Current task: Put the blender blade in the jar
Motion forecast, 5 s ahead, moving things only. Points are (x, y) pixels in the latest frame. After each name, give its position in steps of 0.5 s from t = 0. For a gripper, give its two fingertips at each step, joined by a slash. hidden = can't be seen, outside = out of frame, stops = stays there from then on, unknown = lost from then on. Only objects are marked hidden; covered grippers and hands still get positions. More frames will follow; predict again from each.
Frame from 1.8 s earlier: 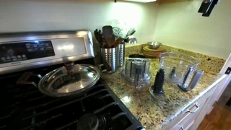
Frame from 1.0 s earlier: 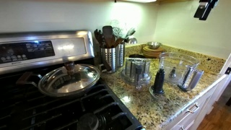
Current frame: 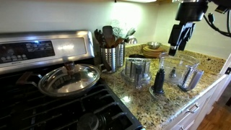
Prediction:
black blender blade: (158, 83) (158, 83) (158, 83) (158, 83) (158, 83) (158, 83) (158, 83) (159, 82) (159, 81) (165, 70) (168, 53)
gripper: (180, 50)/(172, 55) (177, 52)/(168, 57) (169, 63)/(160, 67) (166, 67)/(157, 72) (164, 71)/(155, 76) (164, 71)/(156, 77) (162, 75)/(155, 79) (160, 76)/(156, 79) (161, 75)/(157, 78) (167, 63)/(163, 66) (171, 46)/(167, 47)

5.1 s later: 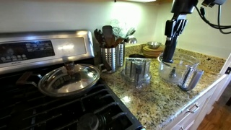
black blender blade: (169, 51) (175, 43) (181, 44) (181, 49) (179, 53) (177, 56) (176, 59) (175, 62) (174, 65) stops
gripper: (172, 44)/(168, 45) (180, 38)/(175, 39) (185, 39)/(180, 40) (185, 44)/(180, 45) (183, 48)/(178, 49) (180, 51)/(175, 52) (180, 54)/(175, 55) (178, 57)/(174, 58) (177, 59)/(173, 61) stops

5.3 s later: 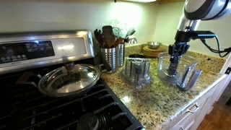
gripper: (177, 61)/(172, 62) (176, 61)/(171, 62) (181, 61)/(172, 63) (185, 58)/(176, 62) (185, 50)/(175, 53) (188, 48)/(178, 50) (187, 56)/(176, 59) (183, 58)/(173, 61) (181, 61)/(174, 63) (178, 61)/(175, 62) (179, 57)/(173, 58)

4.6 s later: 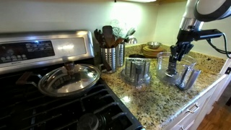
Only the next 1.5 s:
gripper: (178, 61)/(175, 61) (180, 55)/(172, 57) (182, 51)/(170, 53) (186, 45)/(174, 48)

